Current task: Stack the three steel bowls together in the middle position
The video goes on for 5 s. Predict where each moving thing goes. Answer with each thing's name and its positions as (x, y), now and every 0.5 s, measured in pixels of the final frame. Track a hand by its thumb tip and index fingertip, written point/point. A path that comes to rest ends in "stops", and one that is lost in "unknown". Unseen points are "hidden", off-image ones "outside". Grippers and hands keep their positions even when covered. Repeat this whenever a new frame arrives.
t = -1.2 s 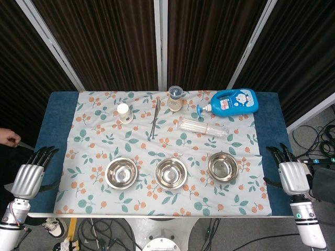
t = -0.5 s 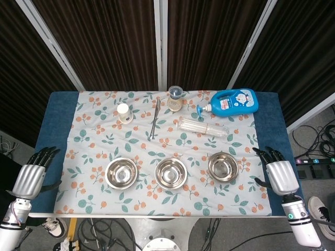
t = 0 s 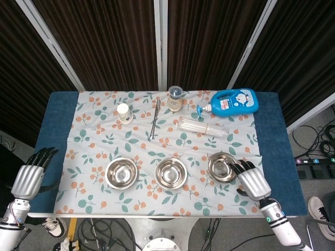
steel bowl: (223, 167) (223, 167) (223, 167) (223, 167) (222, 168) (202, 166) (183, 169) (174, 171) (169, 173) stops
left robot hand: (60, 182)/(58, 150) (56, 184)/(54, 151) (54, 184)/(52, 151) (53, 185)/(51, 152) (54, 184)/(52, 152) (53, 184)/(50, 151) (49, 184)/(46, 152) (47, 184)/(43, 153) (49, 184)/(45, 153) (70, 190)/(77, 165) (93, 193)/(105, 174)
right robot hand: (237, 190)/(229, 164) (227, 187)/(220, 167) (224, 184)/(218, 169) (222, 181)/(218, 170) (218, 181)/(213, 169) (200, 180)/(193, 167) (182, 184)/(174, 172) (175, 185)/(168, 173) (180, 184)/(172, 168) (210, 167)/(199, 143) (237, 154)/(230, 126)

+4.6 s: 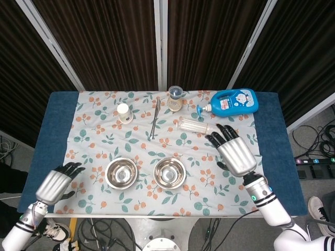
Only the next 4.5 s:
steel bowl: (121, 174) (121, 174) (121, 174) (121, 174) (131, 178) (135, 174) (167, 176) (171, 172) stops
left robot hand: (75, 192)/(85, 168) (98, 193)/(110, 175) (113, 191)/(124, 178) (119, 190)/(127, 180) (125, 191)/(132, 183) (129, 189)/(137, 178) (159, 191)/(166, 181) (165, 187)/(175, 176) (108, 168)/(120, 147) (53, 172)/(54, 142)
right robot hand: (217, 163)/(206, 136) (242, 152)/(236, 124) (253, 150)/(250, 121) (258, 149)/(256, 120) (261, 149)/(261, 118) (267, 146)/(269, 115) (276, 143)/(281, 112) (281, 142)/(286, 111) (275, 151)/(277, 120) (269, 168)/(271, 134)

